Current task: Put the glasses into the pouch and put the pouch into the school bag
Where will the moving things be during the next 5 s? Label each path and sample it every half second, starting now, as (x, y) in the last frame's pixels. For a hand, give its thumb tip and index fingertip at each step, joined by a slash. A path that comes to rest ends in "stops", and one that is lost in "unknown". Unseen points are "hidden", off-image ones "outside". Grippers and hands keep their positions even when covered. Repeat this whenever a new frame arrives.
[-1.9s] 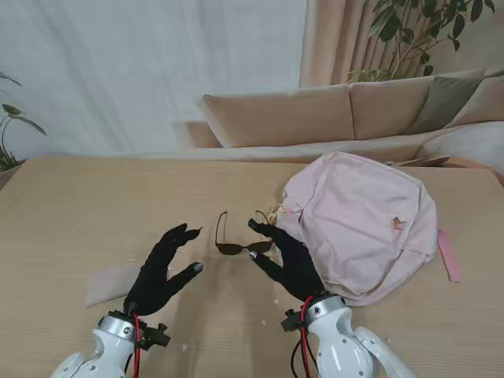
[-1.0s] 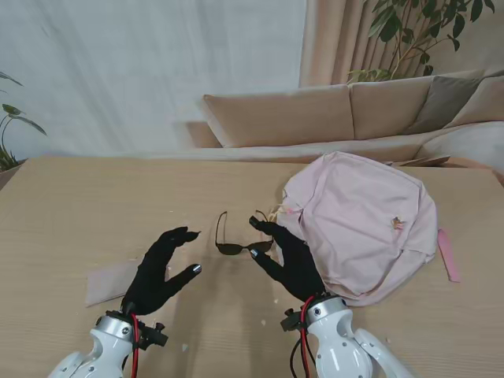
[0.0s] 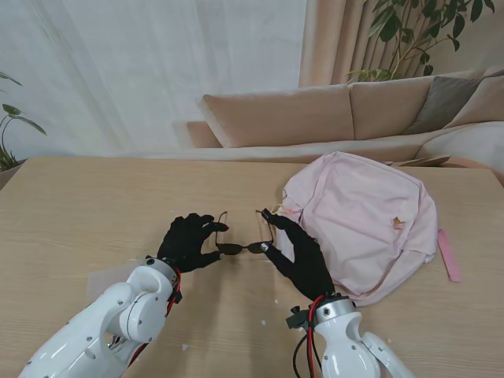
black sunglasses: (244, 238) (244, 238) (244, 238) (244, 238) (242, 238) (239, 236) (235, 231) (232, 228) (234, 235) (240, 239) (240, 240)
left robot hand: (221, 255)/(228, 228) (221, 255)/(230, 233) (223, 252)/(228, 236) (225, 248)/(226, 240) (223, 247)/(223, 240) (220, 244)/(221, 238) (217, 241)/(220, 235) (213, 241)/(213, 235) (212, 250)/(213, 243) (219, 253)/(220, 245) (221, 250)/(222, 242)
right robot hand: (263, 246)/(264, 212) (264, 245)/(265, 211) (266, 245)/(266, 211) (267, 244)/(267, 211) (266, 244)/(266, 211) (266, 244)/(266, 211) (263, 245)/(263, 212) (272, 237)/(272, 217) (270, 224)/(276, 220) (257, 224)/(266, 223) (242, 235)/(250, 232)

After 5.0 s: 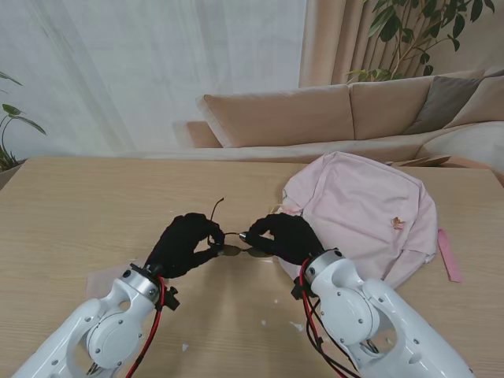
black sunglasses: (240, 240) (240, 239) (239, 237) (239, 236) (238, 233) (238, 229) (246, 240) (251, 233) (244, 225) (235, 232) (233, 233)
left robot hand: (221, 250)/(222, 242) (221, 249)/(221, 240) (219, 248)/(219, 238) (218, 247)/(218, 237) (218, 245)/(217, 235) (216, 243)/(222, 228) (216, 243)/(219, 212) (212, 262)/(210, 233) (215, 282)/(216, 246) (223, 276)/(225, 236) (224, 266)/(226, 237)
right robot hand: (242, 235)/(250, 232) (246, 249)/(246, 222) (260, 253)/(255, 226) (262, 251)/(256, 232) (260, 245)/(258, 233) (259, 241)/(259, 232) (258, 238)/(251, 238) (263, 228)/(252, 230) (260, 220)/(247, 222) (249, 229)/(236, 232) (246, 229)/(233, 232)

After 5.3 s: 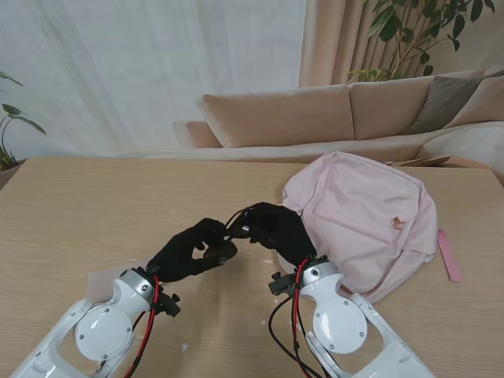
black sunglasses: (232, 234) (229, 228) (228, 221) (223, 223) (223, 237) (227, 248) (229, 248) (230, 246) (235, 241) (250, 235) (253, 236)
left robot hand: (225, 260)/(227, 237) (223, 250)/(221, 233) (218, 241)/(215, 226) (210, 239)/(207, 225) (208, 248)/(209, 233) (211, 256)/(214, 241) (214, 257)/(217, 242) (216, 256)/(218, 238) (213, 256)/(216, 222) (183, 265)/(183, 229) (154, 283)/(151, 246)
right robot hand: (244, 229)/(231, 232) (243, 229)/(232, 226) (248, 230)/(248, 211) (257, 233)/(260, 204) (252, 245)/(247, 210) (243, 258)/(231, 228) (238, 256)/(231, 237) (236, 250)/(235, 239) (245, 245)/(243, 235) (260, 241)/(258, 231) (263, 241)/(261, 231)

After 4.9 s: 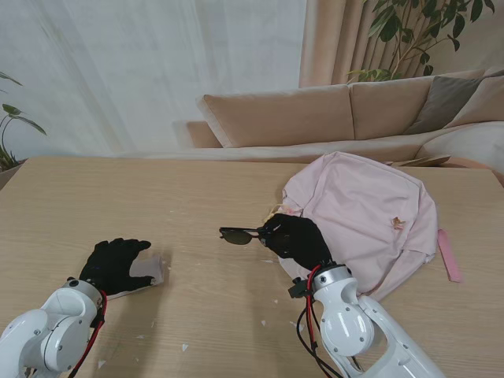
pale pink glasses pouch: (126, 280) (126, 280) (127, 280) (128, 275) (128, 272) (131, 270) (130, 275) (132, 277) (133, 277) stops
left robot hand: (154, 280)/(150, 245) (154, 292)/(154, 249) (158, 292)/(152, 255) (157, 287)/(154, 251) (150, 281)/(154, 249) (154, 277)/(157, 244) (153, 285)/(158, 247) (158, 290)/(160, 244) (168, 289)/(165, 246) (170, 288)/(164, 251) (170, 286)/(165, 250)

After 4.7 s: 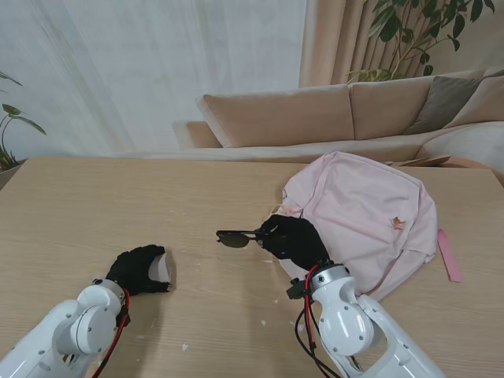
black sunglasses: (250, 238) (250, 238) (246, 239) (236, 239) (226, 239) (223, 239) (219, 239) (216, 238) (212, 237) (206, 237) (201, 237)
pale pink glasses pouch: (134, 276) (135, 273) (139, 267) (148, 255) (157, 243) (160, 239) (161, 239) (163, 239) stops
left robot hand: (171, 287)/(164, 251) (169, 284)/(165, 249) (170, 279)/(168, 244) (177, 270)/(176, 234) (187, 260)/(186, 224) (191, 257)/(191, 220) (193, 258)/(193, 222) (196, 258)/(196, 222) stops
right robot hand: (260, 243)/(258, 233) (259, 243)/(257, 234) (255, 244)/(253, 234) (245, 242)/(244, 231) (234, 239)/(235, 228) (231, 239)/(232, 228) (227, 236)/(228, 226) (224, 234)/(225, 225) (220, 232)/(220, 224) (212, 233)/(213, 225) (204, 234)/(207, 228)

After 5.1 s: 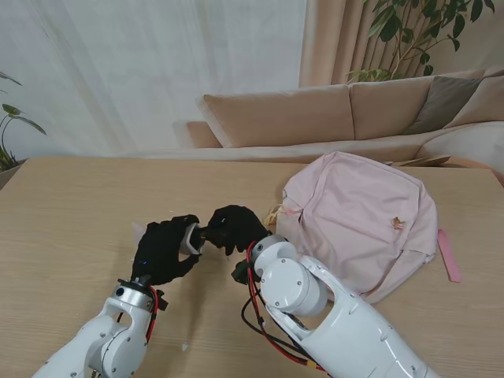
black sunglasses: (200, 237) (193, 235) (193, 236) (190, 236) (187, 237) (181, 236) (183, 237) (183, 236) (183, 237) (181, 238) (178, 238)
robot's right hand: (211, 241) (219, 236) (226, 239) (215, 243) (210, 244) (219, 236) (213, 240) stops

